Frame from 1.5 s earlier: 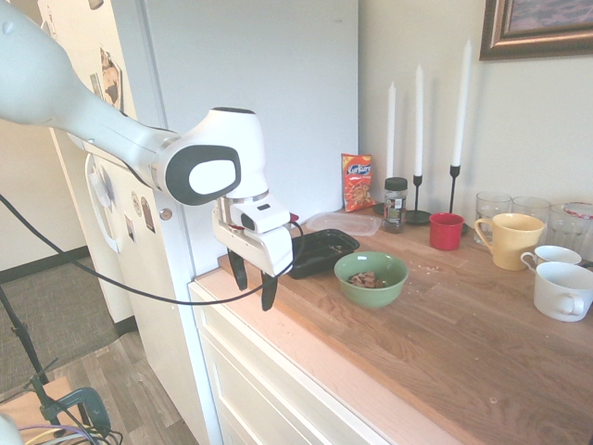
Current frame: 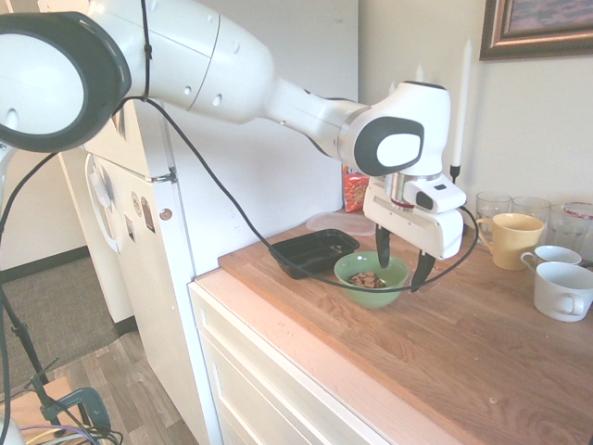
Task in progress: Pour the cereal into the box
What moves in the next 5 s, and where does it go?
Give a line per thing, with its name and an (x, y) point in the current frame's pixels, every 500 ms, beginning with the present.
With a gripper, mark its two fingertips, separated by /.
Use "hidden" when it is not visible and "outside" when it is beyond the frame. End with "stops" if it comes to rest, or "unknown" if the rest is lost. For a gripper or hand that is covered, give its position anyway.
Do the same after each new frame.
green bowl: (372, 279) (372, 279) (372, 280) (372, 281) (371, 272) (379, 238) (364, 216) (340, 206) (339, 212) (337, 218) (342, 215)
brown cereal: (367, 280) (367, 280) (367, 280) (369, 282) (370, 281) hidden hidden hidden hidden (315, 254) (314, 255)
robot gripper: (385, 268)/(412, 292) (386, 286)/(413, 313) (385, 294)/(406, 320) (384, 299)/(395, 313) (391, 288)/(398, 293) (400, 246)/(407, 250) (385, 216)/(391, 217) (357, 198)/(362, 197) (352, 199)/(358, 197) (346, 201)/(354, 197) (347, 197)/(355, 191)

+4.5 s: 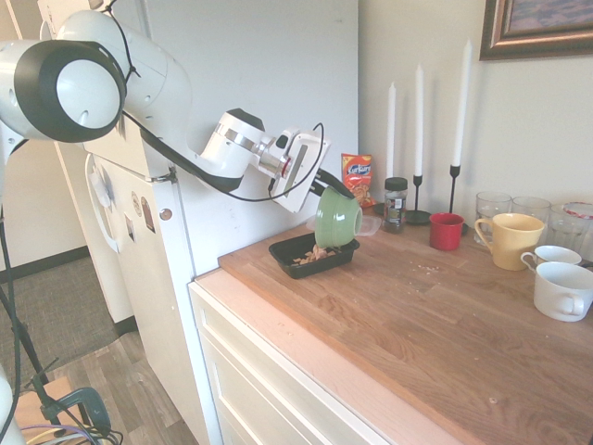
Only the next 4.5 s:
green bowl: (337, 218) (342, 215) (344, 216) (352, 232) (360, 248) (369, 263) (386, 276) (402, 286) (411, 289) (411, 289)
robot gripper: (346, 201)/(354, 197) (347, 197)/(355, 191) (348, 199)/(356, 193) (360, 227)/(367, 224) (372, 254)/(378, 255) (385, 281)/(389, 286) (401, 298)/(405, 303) (413, 309)/(420, 318) (419, 306)/(436, 322) (423, 297)/(448, 318)

